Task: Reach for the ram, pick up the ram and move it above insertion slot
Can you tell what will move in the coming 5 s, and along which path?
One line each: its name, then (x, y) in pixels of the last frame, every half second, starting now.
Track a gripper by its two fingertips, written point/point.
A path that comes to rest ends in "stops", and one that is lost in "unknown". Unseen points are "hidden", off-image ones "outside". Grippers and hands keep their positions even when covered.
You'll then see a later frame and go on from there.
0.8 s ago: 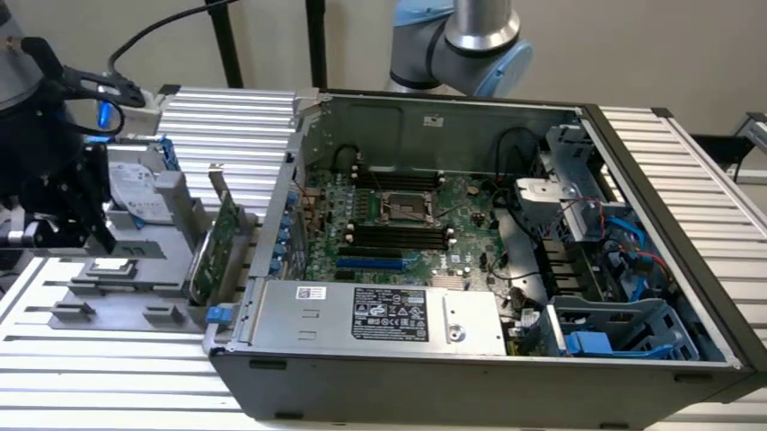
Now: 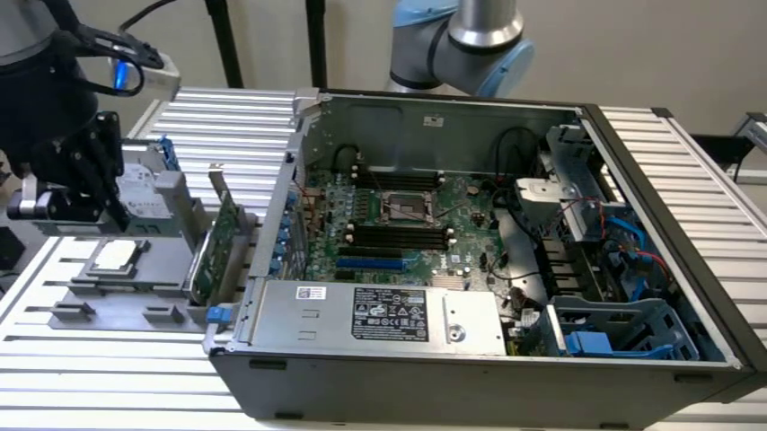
green RAM module: (105, 227) (121, 215) (137, 203) (153, 190) (179, 187) (201, 186) (226, 186) (254, 186) (280, 186) (304, 183) (322, 177)
gripper: (118, 223)/(117, 226) (131, 209)/(130, 212) (148, 196)/(146, 199) (169, 185)/(168, 188) (193, 181)/(192, 184) (219, 180)/(218, 183) (244, 180)/(243, 183) (269, 181)/(269, 184) (294, 181)/(294, 184) (318, 179)/(318, 182) (332, 170)/(332, 173)

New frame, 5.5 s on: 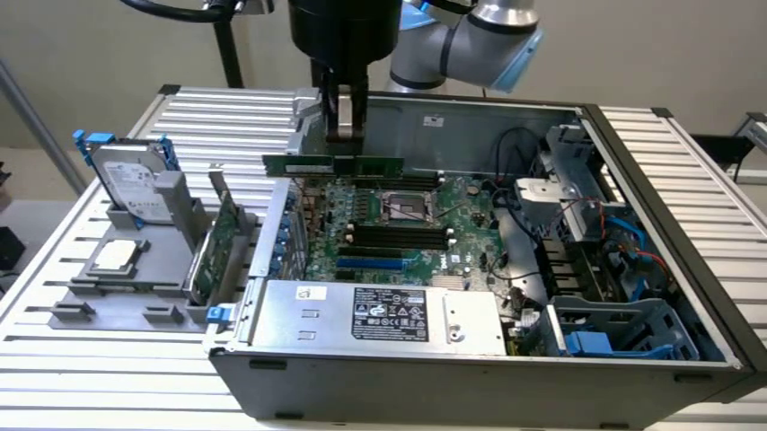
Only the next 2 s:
green RAM module: (333, 166) (349, 163) (366, 161) (380, 160) (393, 159)
gripper: (343, 161)/(343, 164) (358, 158)/(358, 161) (375, 157)/(375, 160) (389, 156)/(390, 158) (401, 155)/(401, 158)

